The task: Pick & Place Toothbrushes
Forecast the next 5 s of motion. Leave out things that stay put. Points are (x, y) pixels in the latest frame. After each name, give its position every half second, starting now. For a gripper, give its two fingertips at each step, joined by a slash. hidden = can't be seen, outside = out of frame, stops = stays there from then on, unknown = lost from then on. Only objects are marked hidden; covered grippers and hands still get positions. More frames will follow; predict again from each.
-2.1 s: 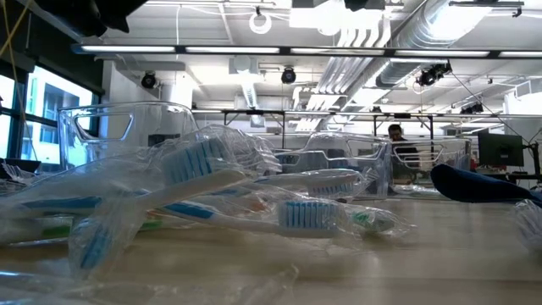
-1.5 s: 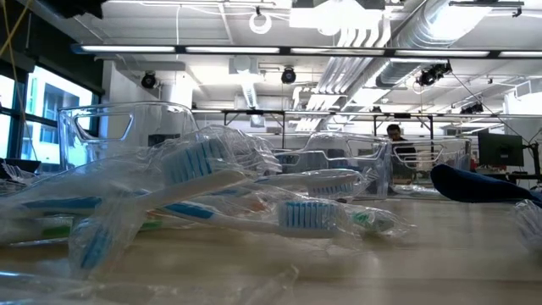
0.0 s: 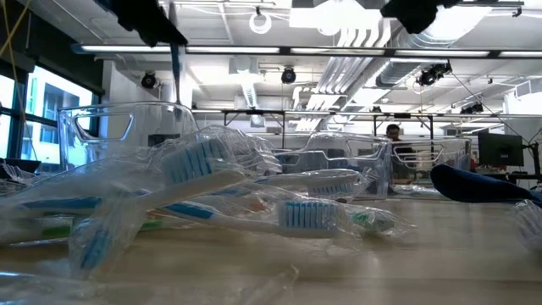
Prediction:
wrapped blue and white toothbrush: (175, 54) (175, 86) (175, 118) (175, 129) (175, 136) hidden hidden hidden hidden hidden hidden
robot's left gripper: (186, 46)/(186, 45) (195, 91)/(195, 90) (188, 127)/(188, 126) (190, 131)/(189, 129) (190, 138)/(188, 133) (199, 129)/(196, 120) (227, 80)/(225, 69) (253, 58)/(249, 53) (249, 50)/(245, 49) (241, 65)/(240, 65) (244, 56)/(244, 56)
robot's right gripper: (384, 15)/(383, 15) (383, 39)/(383, 39) (388, 57)/(388, 57) (388, 56)/(388, 57) (393, 53)/(392, 53) (393, 53)/(392, 53) (393, 53)/(392, 53) (386, 48)/(385, 49) (382, 49)/(382, 50) (379, 51)/(379, 51) (376, 53)/(376, 53)

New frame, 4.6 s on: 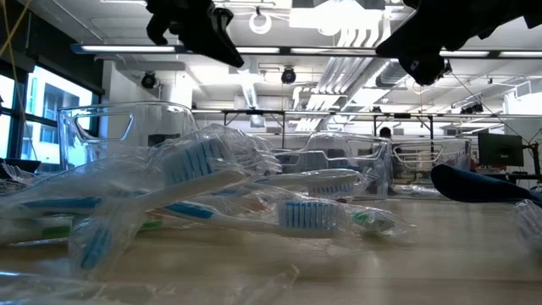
robot's left gripper: (242, 64)/(242, 64) (249, 53)/(249, 53) (253, 55)/(253, 55) (249, 17)/(249, 17) (249, 18)/(249, 18) (252, 25)/(252, 25) (250, 31)/(250, 31) stops
robot's right gripper: (377, 53)/(377, 53) (376, 53)/(376, 53) (376, 53)/(376, 53) (384, 44)/(383, 44) (382, 27)/(382, 28) (367, 30)/(367, 30) (334, 66)/(334, 67) (326, 83)/(326, 83) (314, 72)/(314, 73) (281, 92)/(281, 92) (285, 111)/(285, 111)

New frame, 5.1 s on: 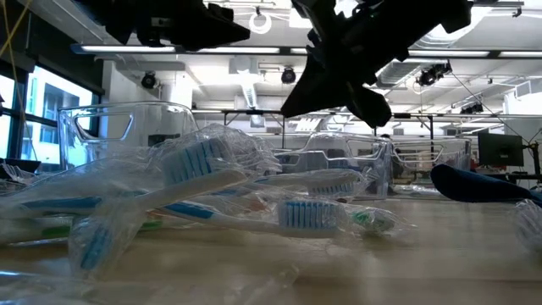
wrapped green and white toothbrush: (332, 215) (332, 215) (332, 215) (332, 215) (332, 215) (332, 215) (332, 215) (332, 215) (332, 215) (332, 215) (343, 215)
robot's left gripper: (247, 35)/(247, 35) (245, 40)/(245, 40) (245, 41)/(245, 41) (243, 46)/(243, 46) stops
robot's right gripper: (286, 112)/(286, 112) (295, 131)/(300, 137) (282, 90)/(282, 90) (280, 136)/(281, 136) (277, 140)/(278, 140) (285, 163)/(285, 163) (323, 182)/(323, 182) (323, 183)/(323, 183) (313, 179)/(328, 184) (308, 195)/(327, 201) (308, 216)/(319, 219)

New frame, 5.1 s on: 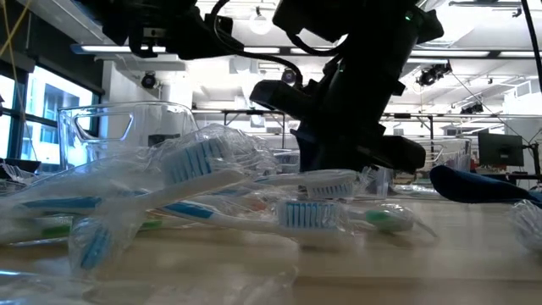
wrapped green and white toothbrush: (347, 215) (377, 214) (403, 160) (433, 111) (458, 67) (415, 82) (413, 100) (417, 132) (421, 159) (415, 187) (415, 188)
robot's right gripper: (316, 218)/(320, 218) (332, 211)/(333, 211) (355, 160)/(356, 160) (385, 112)/(386, 112) (416, 78)/(417, 78) (401, 78)/(402, 78) (406, 97)/(408, 97) (418, 141)/(419, 141) (414, 151)/(421, 150) (403, 139)/(416, 138) (396, 101)/(396, 101)

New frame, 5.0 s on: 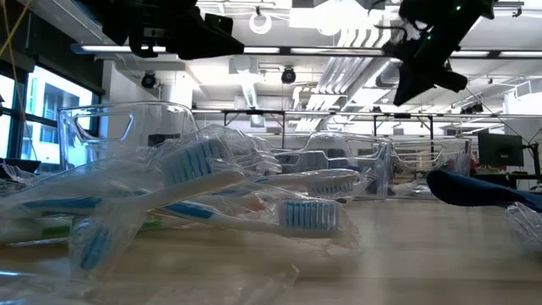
robot's left gripper: (241, 49)/(241, 49) (241, 49)/(241, 49) (247, 41)/(247, 41) (233, 18)/(233, 18) outside outside outside (261, 40)/(261, 40) (281, 73)/(279, 73) (326, 102)/(298, 102) (328, 145)/(302, 141)
robot's right gripper: (397, 103)/(397, 103) (376, 70)/(376, 71) (370, 38)/(370, 39) (377, 21)/(377, 22) (390, 20)/(390, 20) (404, 42)/(404, 43) (409, 38)/(409, 38) (409, 39)/(409, 39) (411, 47)/(411, 48) (413, 57)/(412, 57) (414, 63)/(414, 63)

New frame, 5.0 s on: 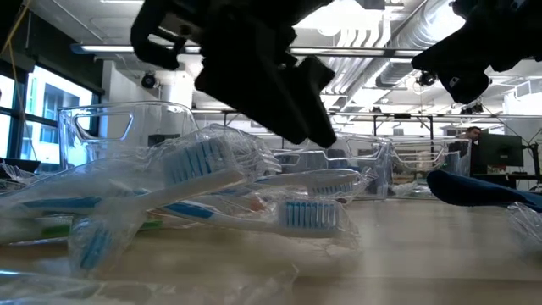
wrapped blue and white toothbrush: (278, 183) (277, 183) (274, 183) (274, 183) (274, 183) (276, 182) (283, 173) (305, 124) (287, 23) (247, 38) (219, 90)
robot's left gripper: (328, 145)/(302, 141) (318, 177)/(289, 173) (314, 204)/(285, 202) (315, 204)/(286, 202) (311, 202)/(296, 201) (306, 202)/(304, 202) (307, 201)/(306, 201) (366, 111)/(365, 111) outside (267, 46)/(267, 46) (249, 123)/(249, 123)
robot's right gripper: (414, 63)/(414, 63) (415, 66)/(414, 66) (414, 66)/(414, 66) (414, 66)/(414, 67) (414, 66)/(414, 66) (414, 66)/(414, 67) (415, 67)/(414, 67) (415, 68)/(415, 68) (422, 83)/(422, 84) (434, 82)/(434, 83) (434, 84)/(434, 84)

